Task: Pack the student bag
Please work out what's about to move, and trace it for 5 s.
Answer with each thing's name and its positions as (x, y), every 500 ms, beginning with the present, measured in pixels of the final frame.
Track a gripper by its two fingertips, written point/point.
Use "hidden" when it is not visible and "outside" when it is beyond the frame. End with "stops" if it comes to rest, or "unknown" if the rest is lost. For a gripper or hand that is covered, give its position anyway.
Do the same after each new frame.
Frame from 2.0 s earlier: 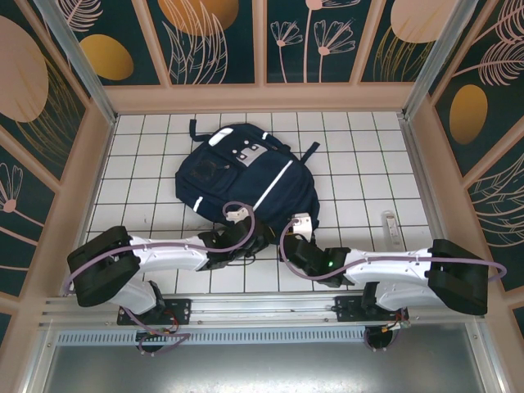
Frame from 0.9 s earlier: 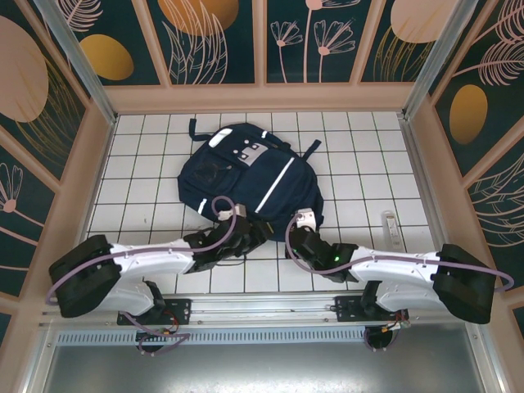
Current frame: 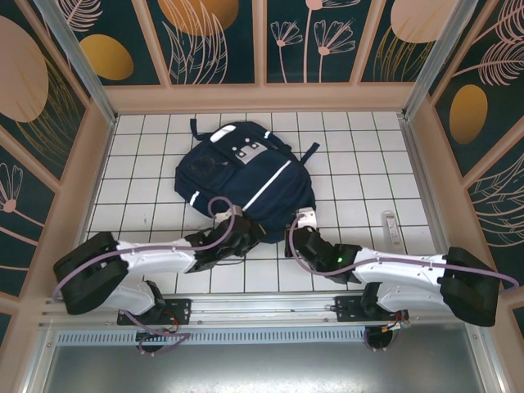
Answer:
navy blue backpack: (246, 179) (232, 180) (228, 180) (228, 180) (227, 181) (230, 181) (231, 181) (231, 181) (230, 181) (225, 185) (220, 189)
left gripper: (262, 228)/(265, 234) (221, 226)/(224, 231) (209, 225)/(213, 230) (210, 224)/(213, 229) (202, 223)/(206, 228) (198, 215)/(202, 220) (213, 212)/(218, 217) (237, 212)/(242, 217) (253, 215)/(257, 219) (226, 223)/(231, 227) (203, 230)/(208, 234)
right gripper: (287, 231)/(292, 225) (282, 229)/(291, 216) (252, 234)/(262, 222) (230, 238)/(239, 229) (243, 232)/(250, 225) (264, 224)/(268, 218) (270, 222)/(274, 217) (271, 225)/(275, 220) (269, 228)/(274, 223) (269, 224)/(273, 219) (270, 214)/(274, 209)

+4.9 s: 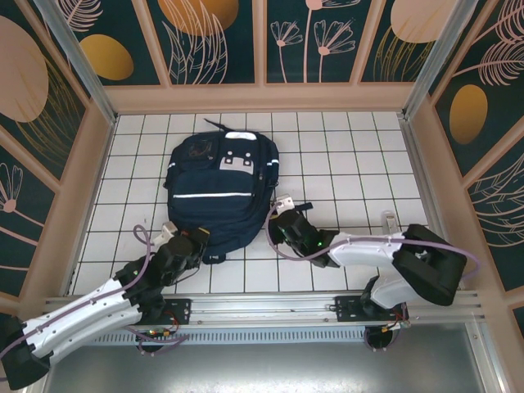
navy blue backpack: (220, 189) (219, 189) (215, 188) (233, 176) stops
left gripper: (204, 229)/(209, 233) (200, 232)/(205, 236) (201, 230)/(206, 235) (230, 217)/(234, 222) (227, 194)/(243, 198) (150, 187)/(196, 167) (122, 192)/(164, 170) (125, 192)/(167, 177) (127, 190)/(169, 178) (126, 189)/(168, 176) (118, 180)/(160, 157)
right gripper: (270, 219)/(274, 214) (269, 196)/(273, 191) (270, 188)/(273, 182) (287, 174)/(291, 168) (302, 157)/(312, 149) (330, 151)/(366, 149) (348, 171)/(393, 180) (355, 178)/(398, 189) (352, 176)/(395, 185) (351, 177)/(395, 185) (357, 165)/(397, 172)

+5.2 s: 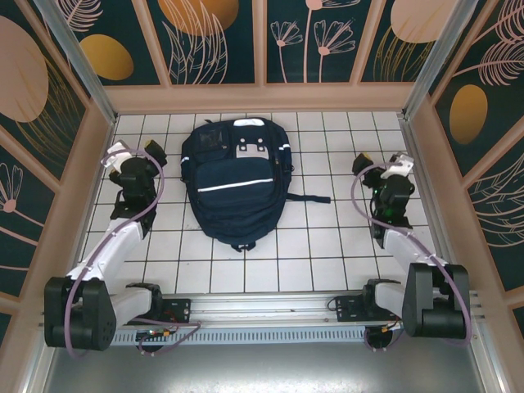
navy blue backpack: (236, 179) (236, 179) (236, 179) (234, 176) (227, 177) (221, 179) (219, 180) (217, 181) stops
left gripper: (112, 174)/(153, 142) (182, 163)/(211, 170) (253, 201)/(265, 210) (272, 206)/(277, 210) (263, 204)/(266, 208) (254, 203)/(257, 207) (249, 202)/(252, 206) (245, 201)/(248, 205) (245, 201)/(248, 205) (246, 199)/(249, 203) (237, 200)/(240, 204)
right gripper: (363, 154)/(399, 159) (339, 161)/(377, 156) (326, 168)/(360, 160) (314, 172)/(342, 169) (299, 179)/(319, 173) (287, 181)/(301, 174) (278, 180)/(287, 173) (269, 179)/(273, 173) (271, 182)/(273, 177) (269, 190)/(273, 182) (267, 188)/(273, 179)

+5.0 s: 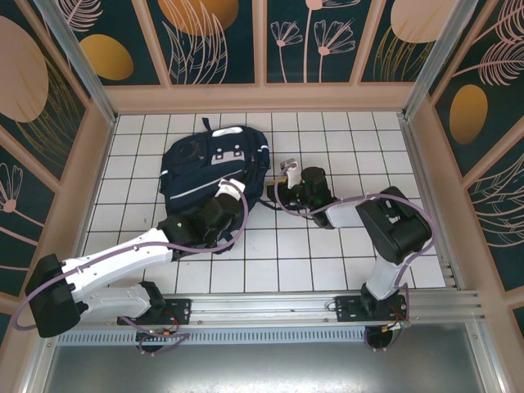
left gripper: (237, 200)/(240, 204) (233, 201)/(237, 205) (233, 200)/(237, 204) (233, 198)/(237, 202) (236, 197)/(240, 201) (235, 196)/(238, 200) (230, 194)/(234, 198) stops
right gripper: (267, 188)/(273, 179) (264, 185)/(269, 178) (261, 183)/(265, 176) (261, 185)/(264, 179) (262, 191)/(265, 185) (264, 195)/(267, 188) (265, 192)/(268, 185) (261, 188)/(265, 181) (257, 184)/(261, 178) (255, 186)/(258, 181) (253, 198)/(255, 193)

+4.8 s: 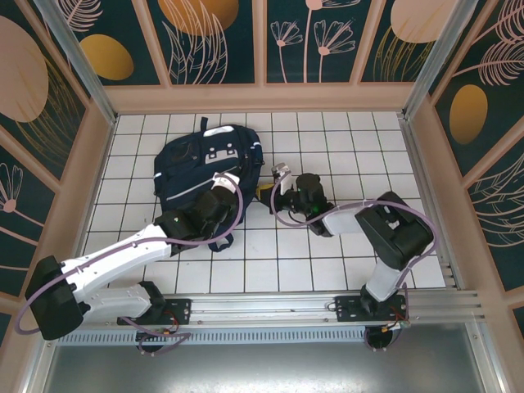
navy blue backpack: (207, 180) (208, 182) (210, 187) (211, 192) (211, 192) (211, 192) (212, 193) (212, 194) (213, 195) (214, 195) (215, 190)
left gripper: (230, 192)/(233, 196) (233, 193)/(237, 197) (229, 185)/(239, 191) (229, 168)/(257, 179) (244, 181)/(261, 188) (251, 182)/(263, 185) (254, 181)/(263, 183) (255, 182)/(262, 183) (261, 181)/(266, 182) (269, 179)/(274, 180) (267, 164)/(272, 164)
right gripper: (255, 193)/(258, 188) (249, 205)/(251, 201) (255, 211)/(257, 206) (258, 217)/(259, 212) (257, 217)/(259, 212) (255, 218)/(257, 213) (254, 222)/(256, 217) (253, 225)/(255, 221) stops

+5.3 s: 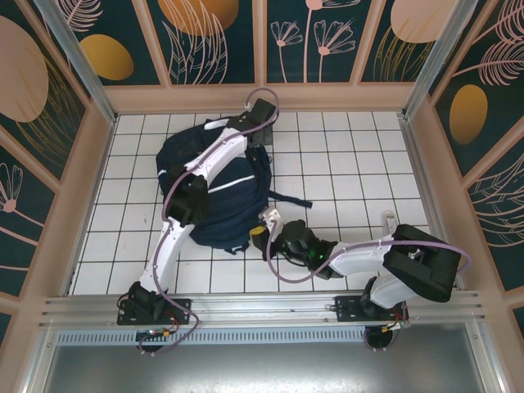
slim white stationery item: (392, 229) (392, 229) (392, 229) (390, 229) (379, 228) (369, 227) (360, 226) hidden hidden hidden (359, 219)
left gripper: (260, 144)/(266, 144) (262, 157)/(270, 159) (263, 170)/(275, 174) (265, 180)/(278, 185) (265, 175)/(279, 183) (265, 171)/(279, 181) stops
right gripper: (250, 234)/(253, 228) (284, 222)/(299, 218) (318, 209)/(346, 207) (345, 199)/(381, 200) (344, 202)/(370, 205) (343, 204)/(359, 211) (342, 206)/(350, 215) (340, 206)/(350, 215) (339, 206)/(350, 214) (338, 204)/(351, 212) (343, 199)/(359, 208)

